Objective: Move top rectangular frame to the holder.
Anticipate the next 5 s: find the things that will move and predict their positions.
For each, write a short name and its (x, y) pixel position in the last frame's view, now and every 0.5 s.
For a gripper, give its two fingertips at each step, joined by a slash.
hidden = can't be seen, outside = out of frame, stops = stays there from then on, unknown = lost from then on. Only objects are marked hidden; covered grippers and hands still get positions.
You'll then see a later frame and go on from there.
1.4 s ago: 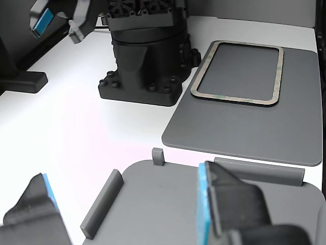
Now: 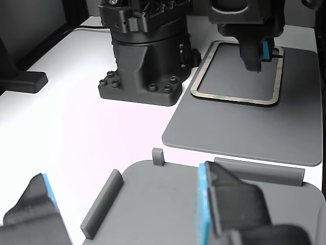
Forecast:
rectangular frame with adhesive backing: (242, 71) (242, 71) (242, 71) (242, 71) (242, 71) (244, 70) (247, 68) (253, 61) (262, 50) (292, 64) (280, 101)
left gripper: (265, 61)/(255, 71) (264, 68)/(256, 78) (263, 75)/(257, 85) (258, 83)/(252, 94) (252, 92)/(247, 102) (249, 94)/(245, 103) (247, 95)/(243, 102) (251, 88)/(248, 93) (259, 75)/(257, 81) (249, 80)/(255, 78) (207, 106)/(216, 105)

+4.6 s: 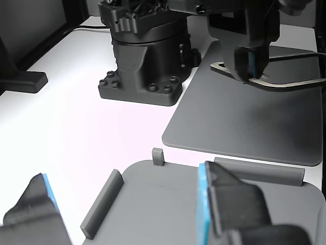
rectangular frame with adhesive backing: (298, 68) (276, 109) (253, 150) (232, 185) (222, 198) (212, 212) (212, 213) (211, 215) (211, 216) (211, 222) (210, 225)
left gripper: (246, 82)/(254, 79) (198, 112)/(207, 112) (149, 142)/(160, 145) (109, 170)/(120, 174) (99, 185)/(111, 190) (89, 201)/(101, 205) (90, 204)/(103, 208) (91, 206)/(104, 210) (92, 209)/(105, 213) (92, 209)/(107, 216) (67, 178)/(83, 187)

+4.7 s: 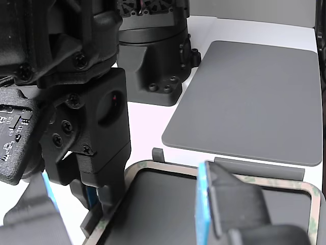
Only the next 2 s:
left gripper: (92, 209)/(108, 217) (50, 158)/(65, 167) (8, 106)/(22, 117) (10, 85)/(28, 96) (23, 72)/(47, 83)

